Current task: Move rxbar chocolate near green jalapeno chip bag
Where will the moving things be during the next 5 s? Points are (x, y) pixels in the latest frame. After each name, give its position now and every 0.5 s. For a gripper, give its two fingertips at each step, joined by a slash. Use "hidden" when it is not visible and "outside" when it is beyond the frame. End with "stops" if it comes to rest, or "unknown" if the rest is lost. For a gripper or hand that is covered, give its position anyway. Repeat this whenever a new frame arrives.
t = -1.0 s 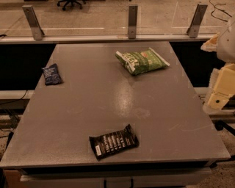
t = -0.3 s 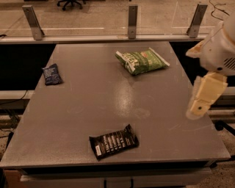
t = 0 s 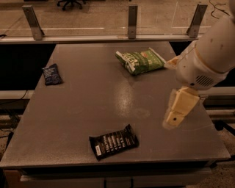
black chocolate rxbar: (114, 142) (114, 142) (114, 142) (114, 142) (114, 140) (113, 137) (112, 134) (128, 115) (144, 97) (151, 92) (158, 87)
robot gripper with yellow fingers: (167, 127)/(165, 66) (147, 138)/(146, 79) (140, 149)/(139, 91) (133, 156)/(132, 96) (127, 153)/(128, 104) (123, 147)/(124, 112) (119, 140)/(120, 120) (134, 121)/(136, 102) (149, 102)/(151, 84) (156, 97)/(159, 79) (164, 92)/(166, 75)

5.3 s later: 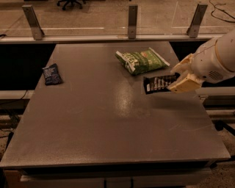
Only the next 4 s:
black chocolate rxbar: (163, 84) (172, 78) (174, 74) (170, 75) (167, 75) (166, 77) stops
robot gripper with yellow fingers: (169, 88)/(171, 72) (177, 82)/(180, 67) (179, 77)/(182, 64) (175, 78)/(178, 65) (171, 78)/(174, 65) (170, 79)/(173, 65) (169, 87)/(177, 56) (182, 89)/(191, 47) (207, 89)/(216, 38)

